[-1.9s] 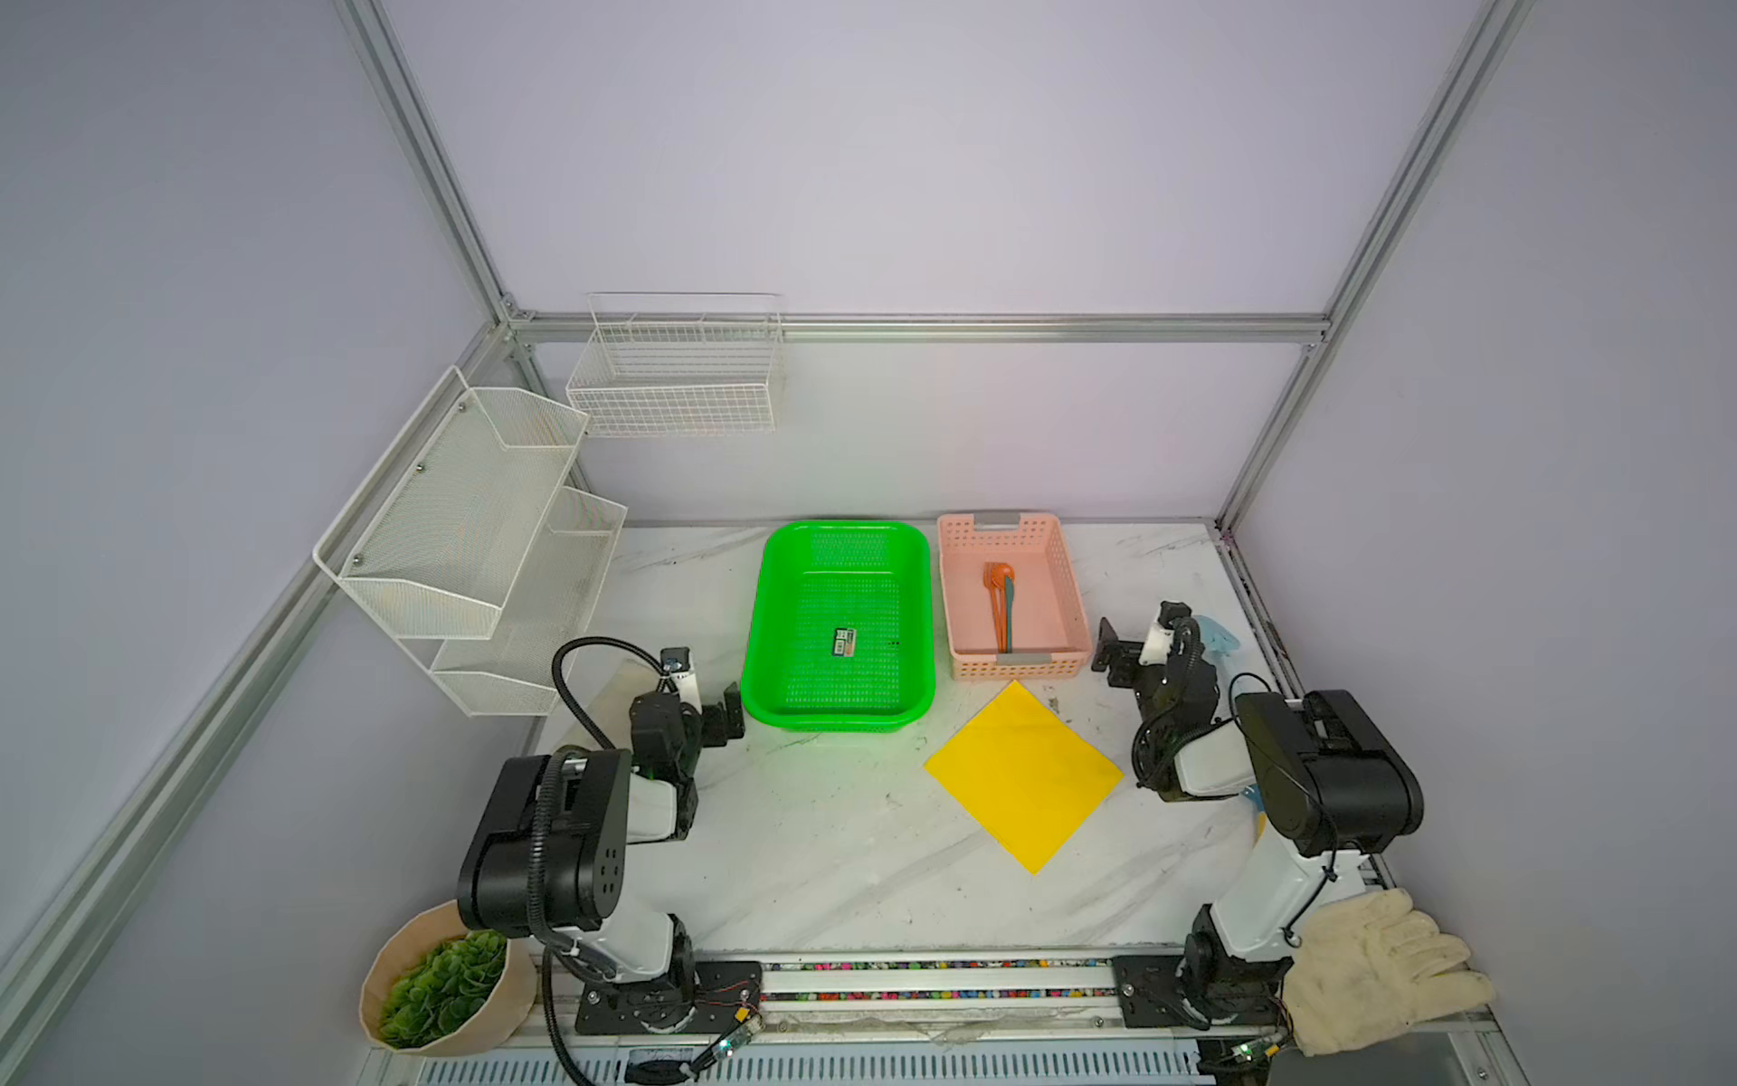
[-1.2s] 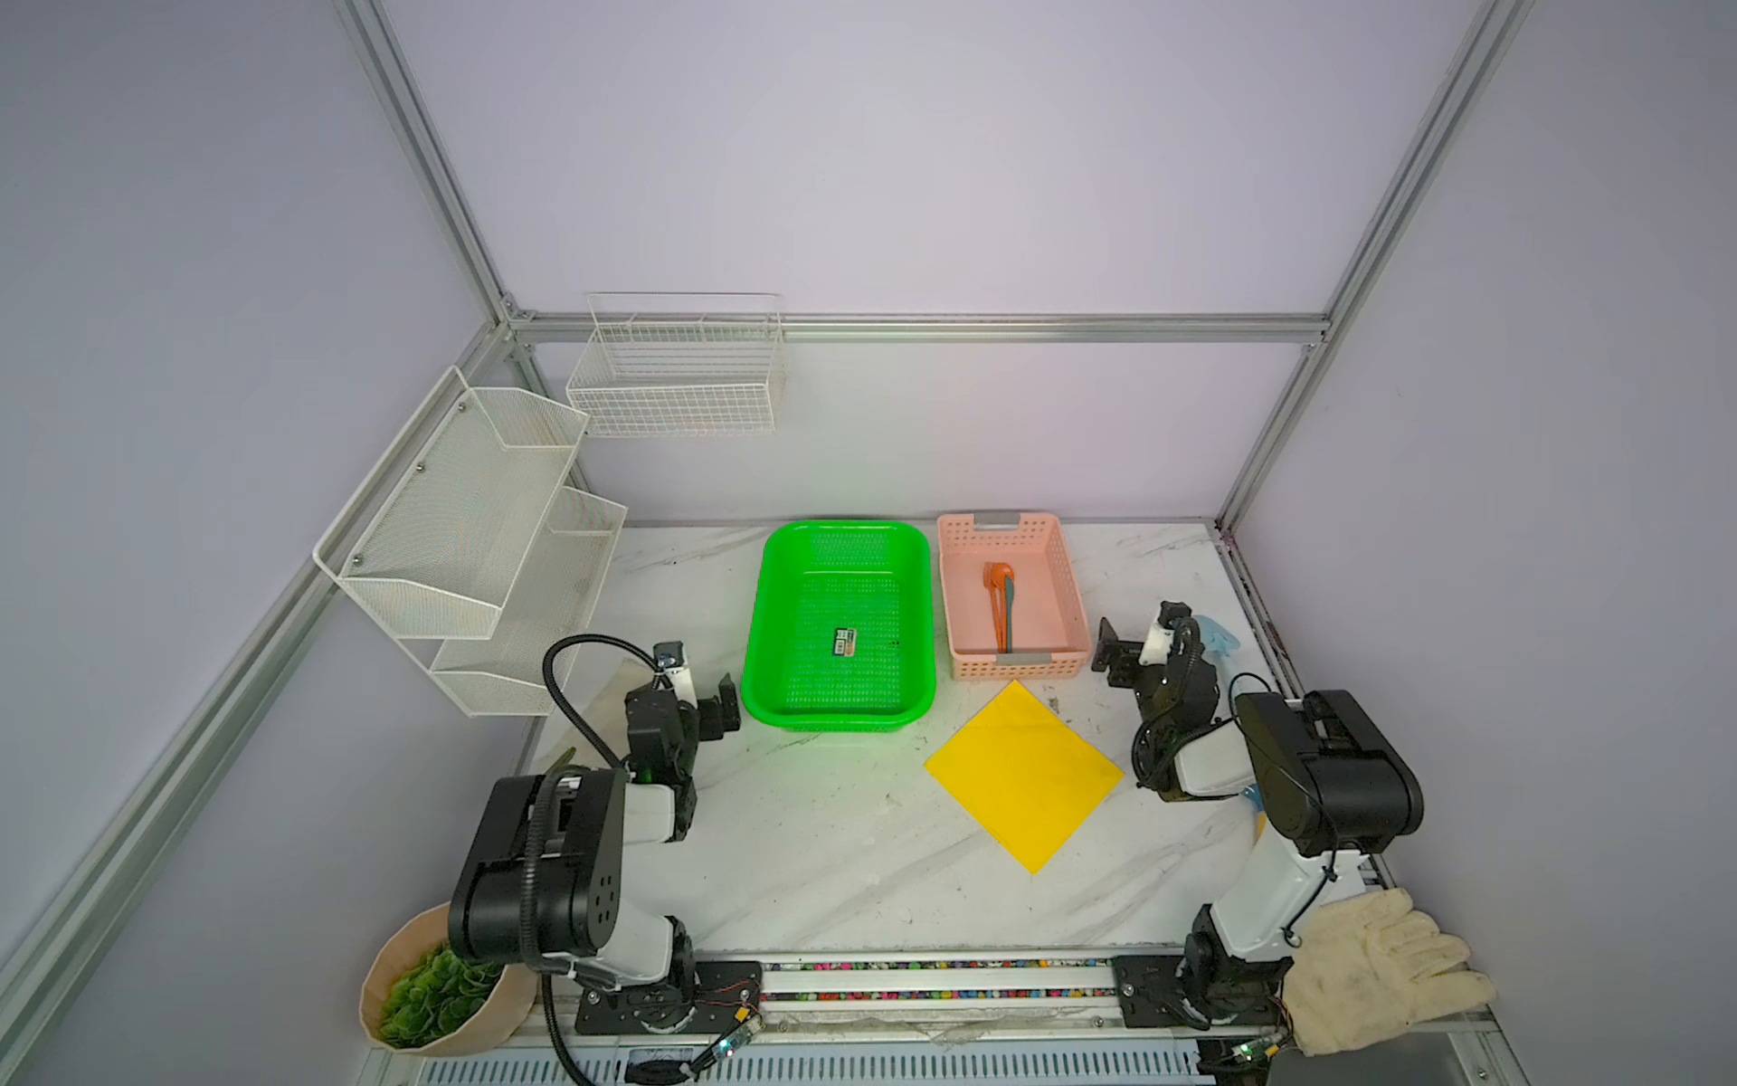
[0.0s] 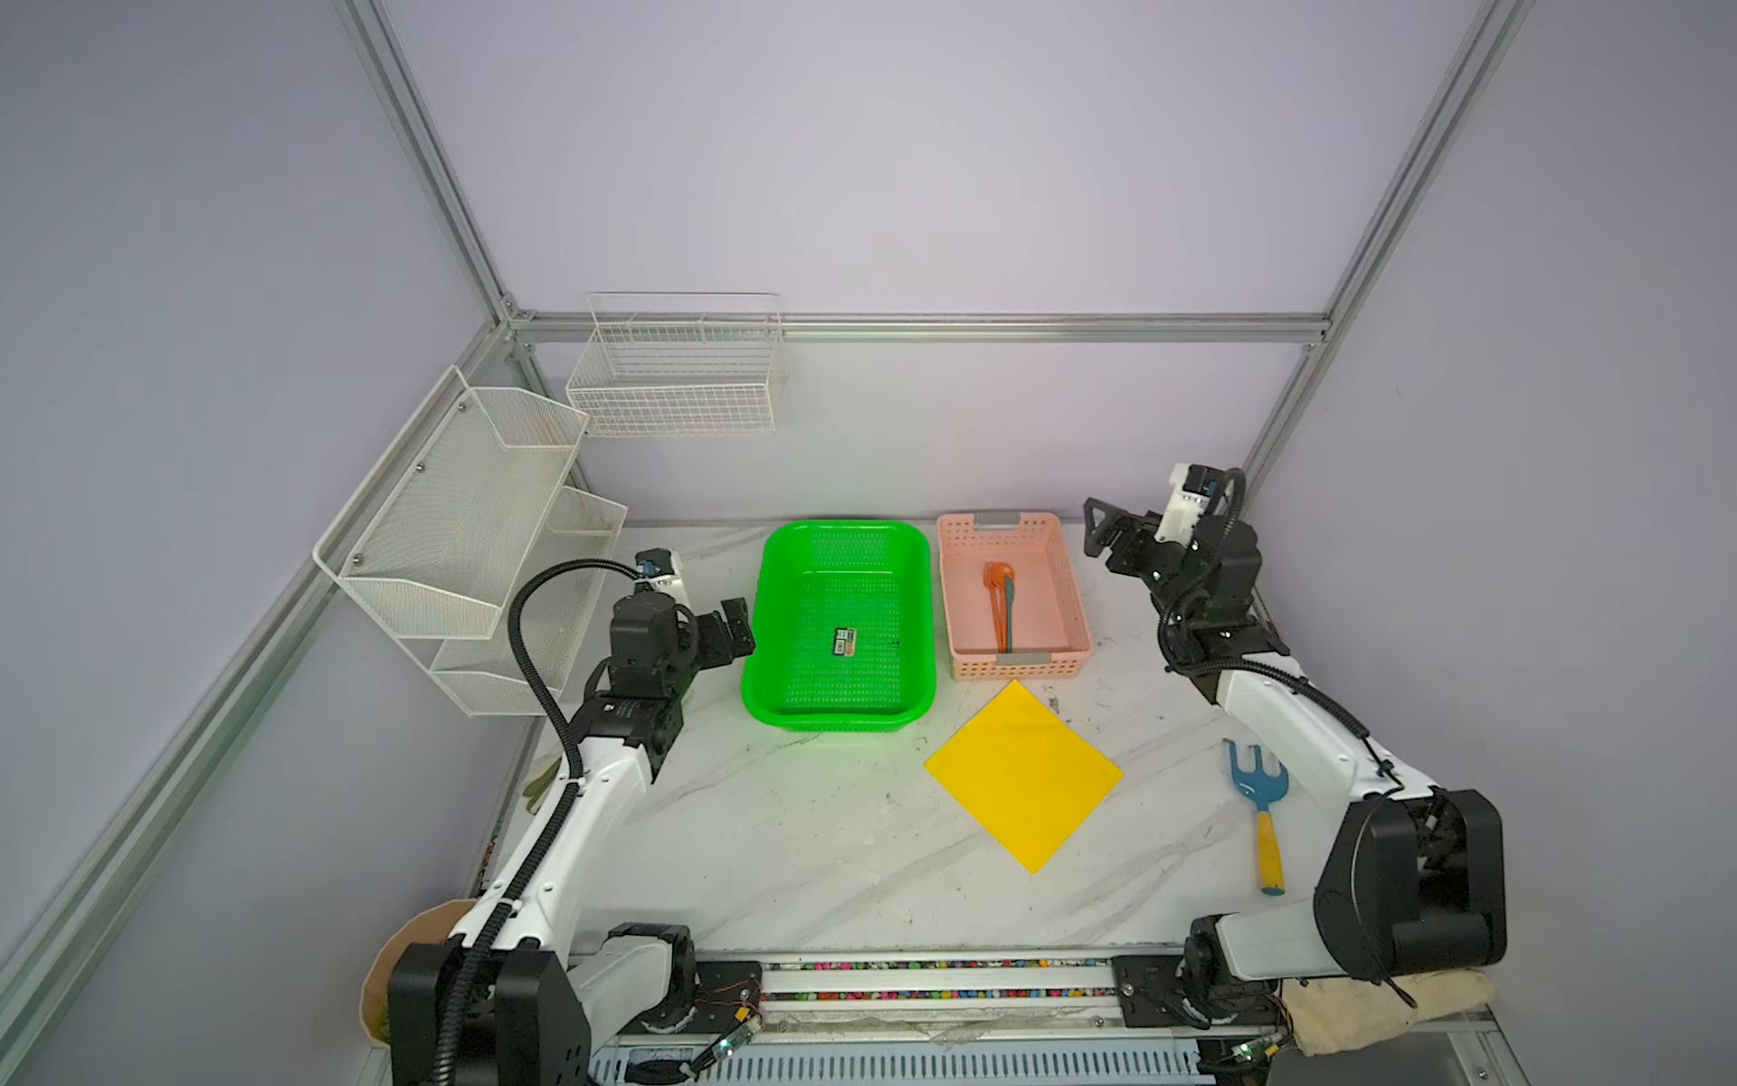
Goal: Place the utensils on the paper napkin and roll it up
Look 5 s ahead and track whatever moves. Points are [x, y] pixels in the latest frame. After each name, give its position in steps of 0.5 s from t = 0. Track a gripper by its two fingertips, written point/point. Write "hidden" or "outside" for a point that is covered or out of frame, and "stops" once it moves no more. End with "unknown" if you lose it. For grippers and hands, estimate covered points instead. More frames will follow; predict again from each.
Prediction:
teal plastic knife: [1007, 614] [1007, 614] [1007, 614] [1007, 614] [1007, 614] [1008, 614] [1010, 613] [1012, 612] [1012, 611] [1017, 589] [1042, 551]
robot's left gripper: [677, 617]/[745, 604] [769, 648]/[838, 649] [787, 706]/[852, 709] [788, 723]/[852, 725] [789, 726]/[853, 728] [790, 727]/[854, 728] [789, 726]/[852, 727] [787, 727]/[851, 728] [786, 729]/[850, 730] [796, 735]/[859, 739] [866, 664]/[932, 674]
robot's right gripper: [1087, 502]/[1142, 514] [1018, 526]/[1054, 531] [997, 587]/[1017, 588] [998, 587]/[1009, 587] [1002, 599]/[1012, 599] [1005, 596]/[1016, 596] [1004, 603]/[1016, 603] [1005, 602]/[1014, 602] [1009, 600]/[1012, 600] [1012, 581]/[1014, 581] [1038, 513]/[1040, 513]

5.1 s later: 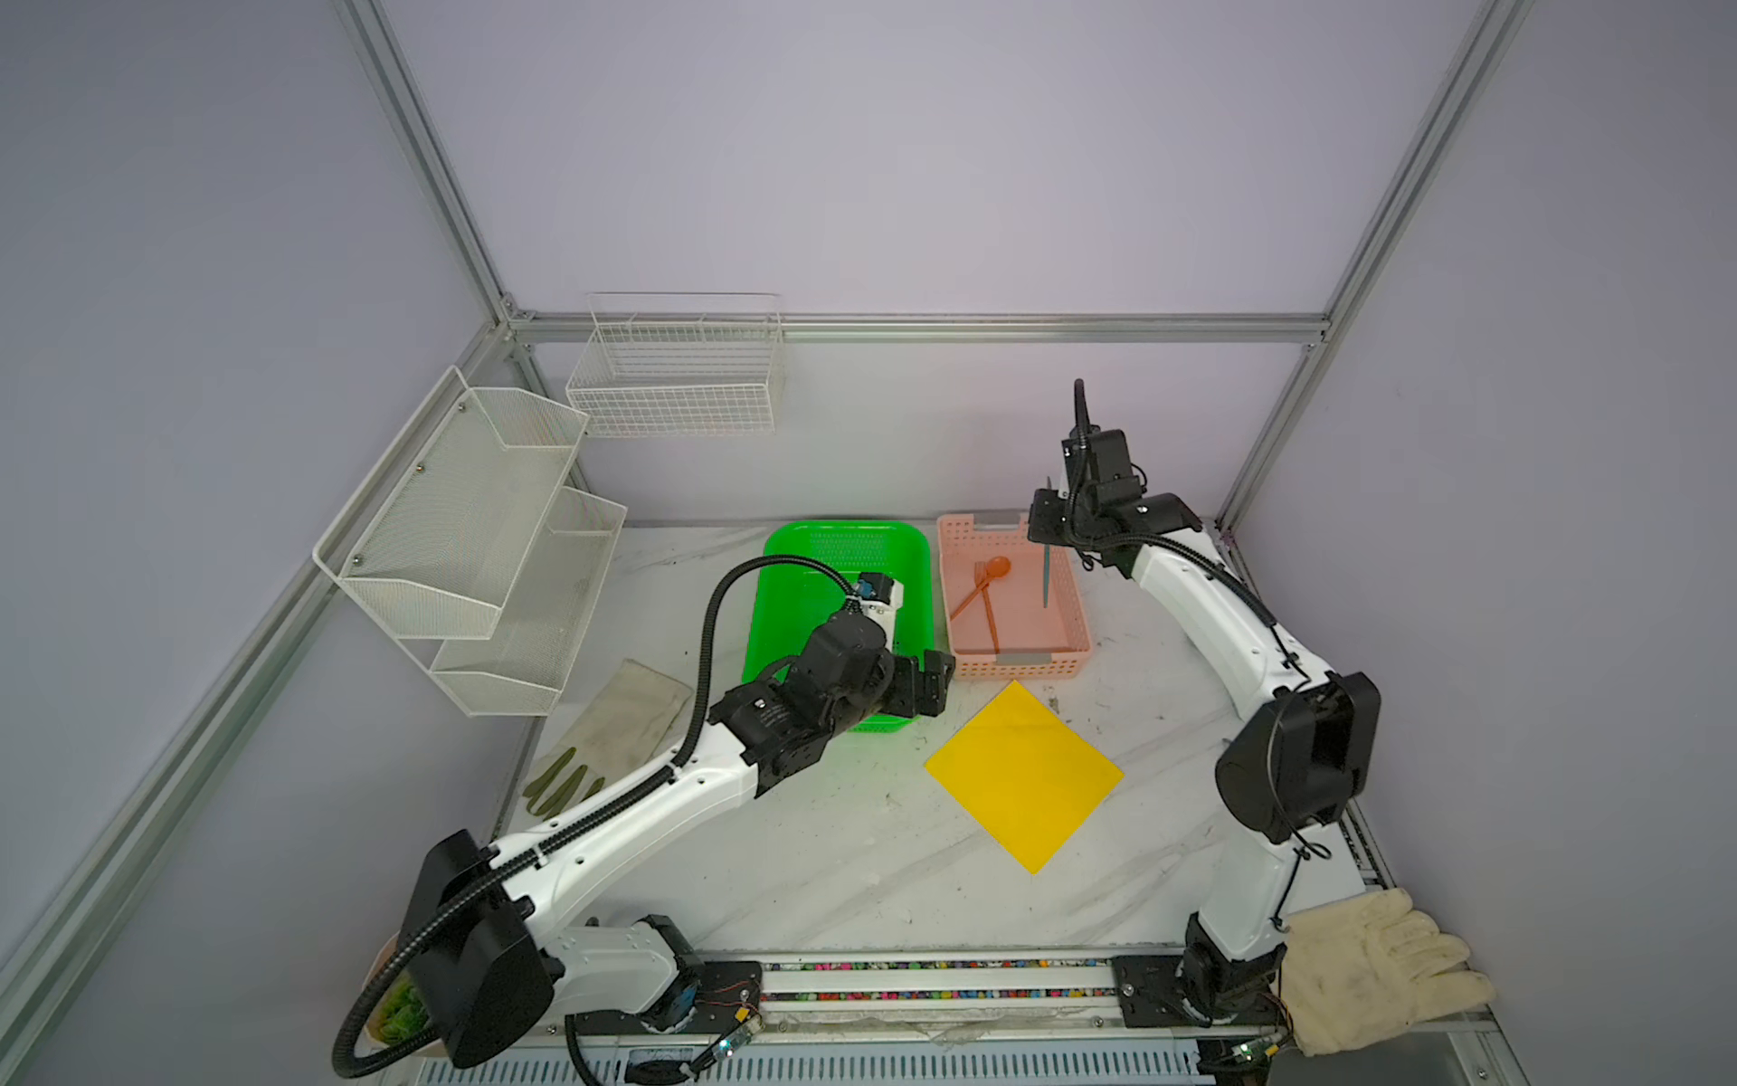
green plastic tray: [841, 624] [841, 624] [836, 624] [792, 616] stops
teal plastic knife: [1048, 543] [1080, 559] [1094, 557] [1094, 565] [1088, 662] [1039, 737] [1016, 729] [1011, 707] [1020, 718] [1024, 733] [1022, 737]
robot's left gripper: [889, 653]/[954, 663] [947, 630]/[1007, 632] [936, 631]/[994, 629] [898, 617]/[953, 609] [918, 581]/[978, 577] [895, 649]/[953, 645] [876, 660]/[935, 656] [870, 659]/[928, 654] [867, 667]/[924, 661] stops
robot's right gripper: [1048, 514]/[1051, 514] [1083, 530]/[1085, 530] [1096, 526]/[1098, 527] [1096, 534]/[1099, 534] [1088, 631]/[1091, 632] [1029, 721]/[1031, 721] [1004, 701]/[1005, 701] [1003, 671]/[1004, 671] [1021, 698]/[1023, 698] [1023, 708]/[1024, 708] [1018, 715]/[1021, 715]

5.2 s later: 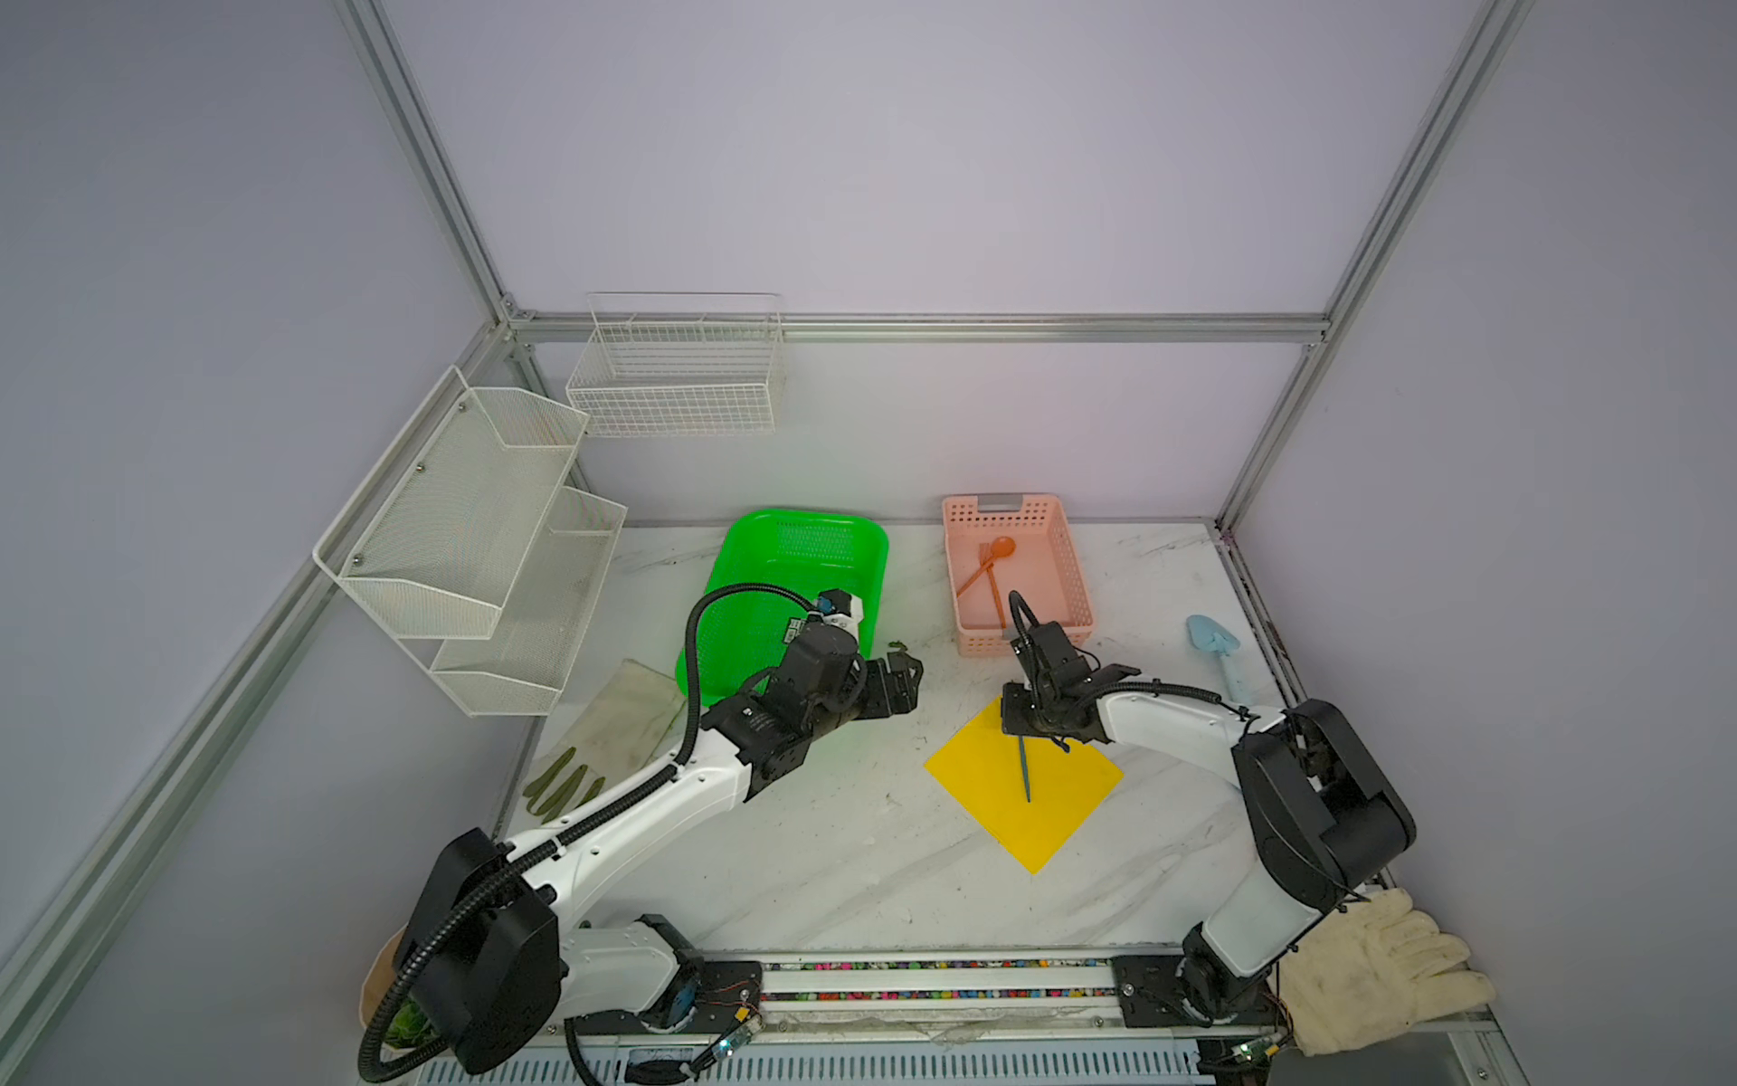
orange plastic fork: [993, 589] [993, 589] [993, 589] [993, 589] [993, 589] [1002, 586] [1004, 586] [1007, 577] [1021, 551] [1023, 562] [1034, 559]
orange plastic spoon: [988, 565] [988, 565] [988, 565] [988, 565] [988, 565] [988, 565] [988, 565] [991, 565] hidden hidden [1034, 597]
robot's left gripper: [864, 673]/[920, 667] [863, 672]/[919, 666] [861, 669]/[918, 663] [853, 678]/[909, 672] [832, 698]/[888, 694] [818, 708]/[875, 705] stops
robot's right gripper: [1015, 713]/[1019, 713] [1015, 717]/[1022, 718] [1017, 713]/[1027, 714] [1023, 696]/[1040, 697] [991, 560]/[1009, 562] [990, 579]/[1004, 580] [996, 585]/[1004, 585] [1005, 580]/[1009, 580] [1013, 546]/[1017, 546] [1013, 564]/[1017, 564] [1039, 547]/[1043, 548]

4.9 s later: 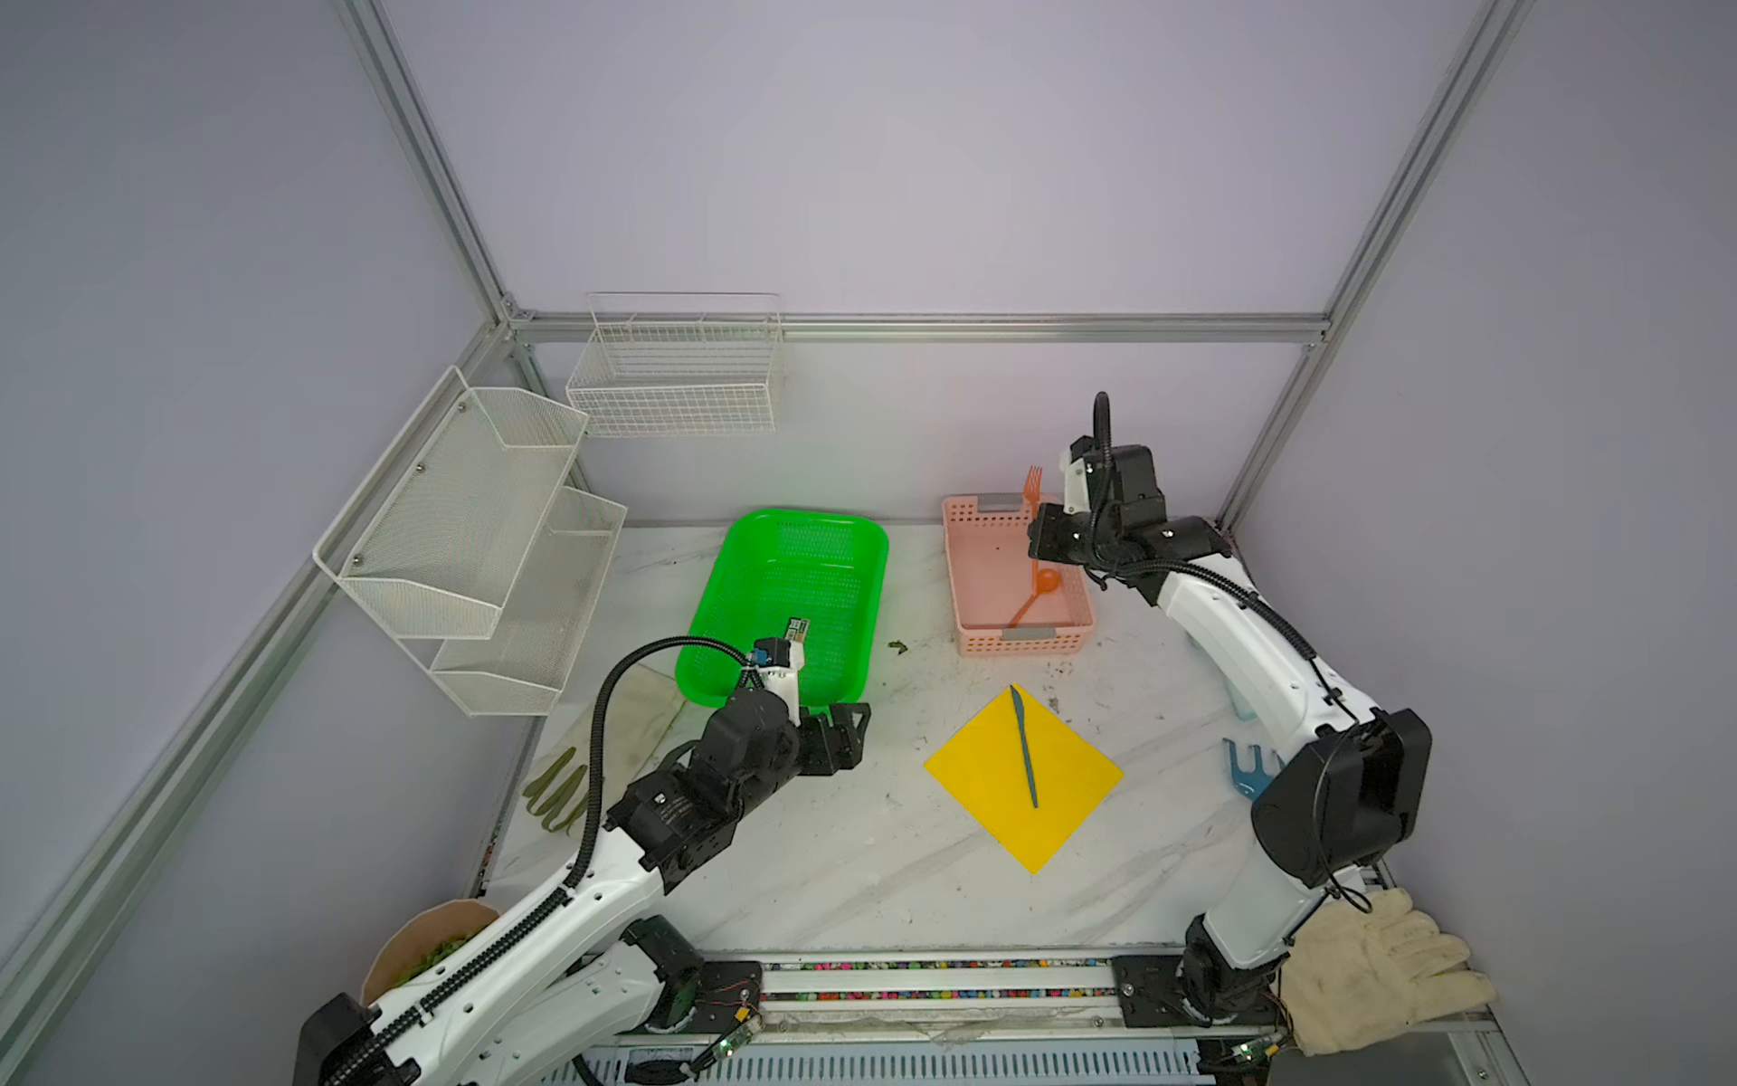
orange plastic fork: [1034, 532] [1034, 668] [1020, 752] stops
robot's right gripper: [1032, 530]/[1036, 530] [1025, 670]/[1029, 670] [1018, 748]/[1022, 748] [1013, 747]/[1018, 747] [1006, 742]/[1010, 741] [1007, 745]/[1011, 744] [1007, 743]/[1012, 743] [1003, 745]/[1018, 743] [991, 689]/[1013, 687] [999, 550]/[1024, 555] [1007, 564]/[1027, 570]

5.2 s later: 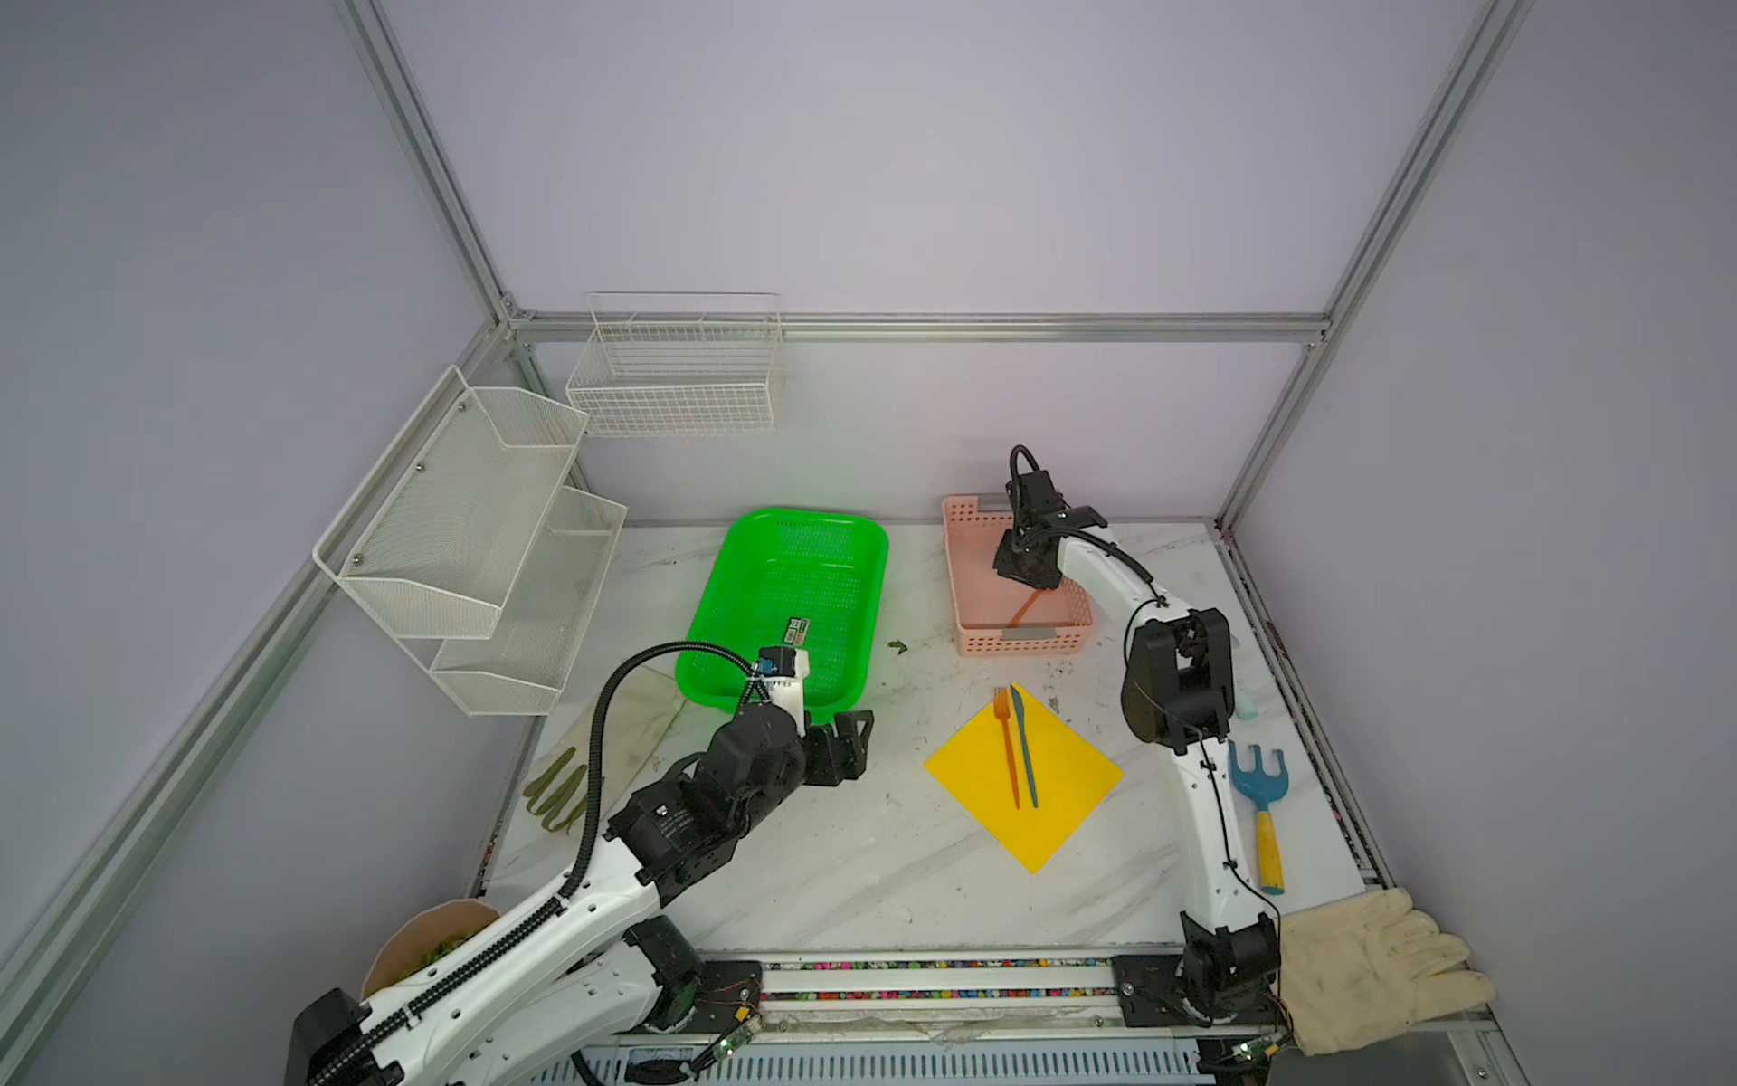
orange plastic spoon: [1034, 597] [1033, 597] [1032, 597] [1027, 596] [1023, 595] [1014, 586] [1019, 572] [1043, 659] [1039, 731] [1027, 742] [1019, 744]
robot's right gripper: [1008, 567]/[1027, 573] [1016, 578]/[1036, 586] [1018, 582]/[1039, 592] [1021, 586]/[1033, 592] [1024, 588]/[1027, 589] [1016, 578]/[1019, 579] [1018, 500]/[1022, 501] [1041, 646]/[1045, 646] [1024, 721]/[1028, 720] stops

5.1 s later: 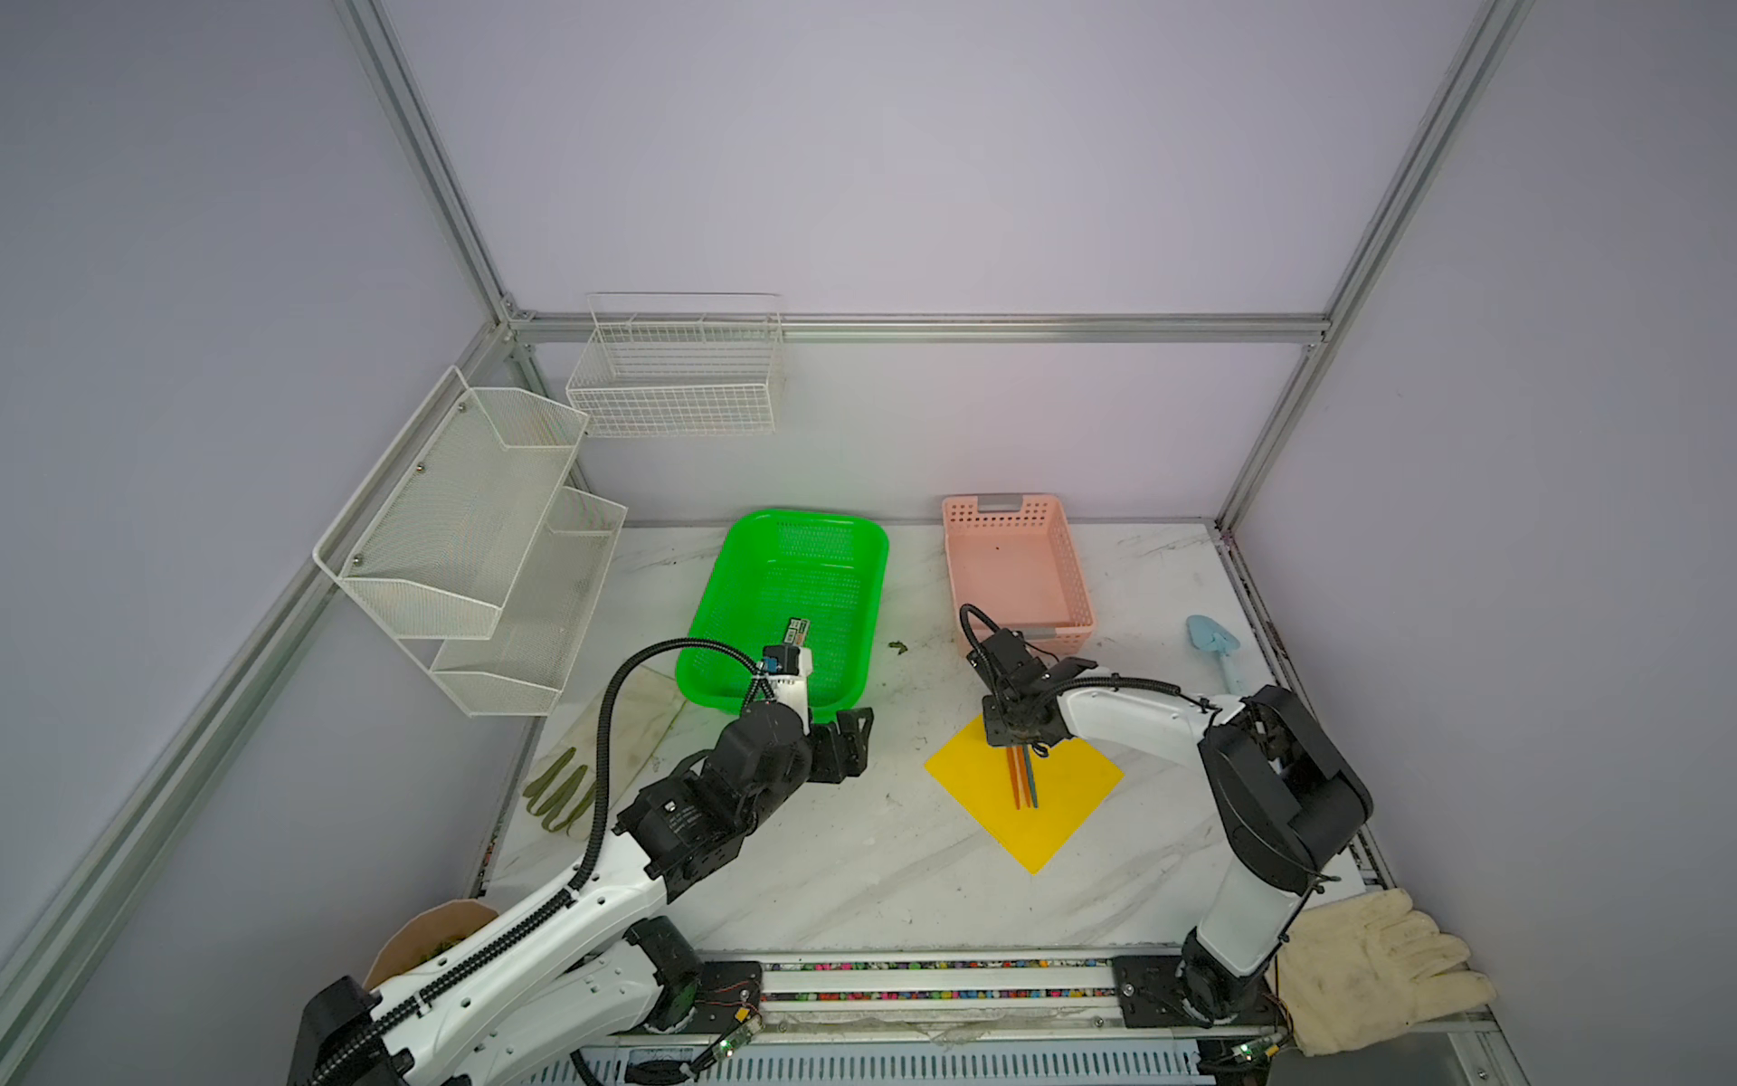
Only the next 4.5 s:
yellow paper napkin: [1023, 776] [1023, 776] [1023, 776] [1023, 776] [1023, 776] [1023, 776] [1019, 776] [1000, 779] [969, 785] [944, 790]
teal plastic knife: [1026, 747] [1026, 747] [1026, 747] [1026, 747] [1026, 747] [1026, 747] [1022, 748] [1003, 752] [974, 758] [950, 763]
orange plastic fork: [1010, 747] [1010, 747] [1010, 747] [1010, 747] [1010, 747] [1010, 747] [1005, 748] [986, 752] [956, 758] [931, 763]
orange plastic spoon: [1018, 744] [1018, 744] [1018, 744] [1018, 744] [1018, 744] [1018, 744] [1013, 744] [995, 746] [965, 753] [942, 757]
robot's left gripper: [815, 712]/[871, 714] [816, 714]/[872, 715] [854, 732]/[907, 739] [959, 766]/[972, 768] [976, 774]/[988, 776] [968, 761]/[978, 762] [960, 767]/[965, 767] [927, 757]/[931, 757] [901, 762]/[904, 762] [878, 779]/[880, 779]
robot's right gripper: [1013, 721]/[1016, 721] [1009, 722]/[1022, 721] [1015, 691]/[1036, 691] [1071, 670]/[1091, 673] [1077, 667]/[1095, 671] [1076, 667]/[1094, 670] [1077, 665]/[1093, 668] [1074, 665]/[1090, 668] [1034, 702]/[1046, 703] [990, 728]/[1003, 727]

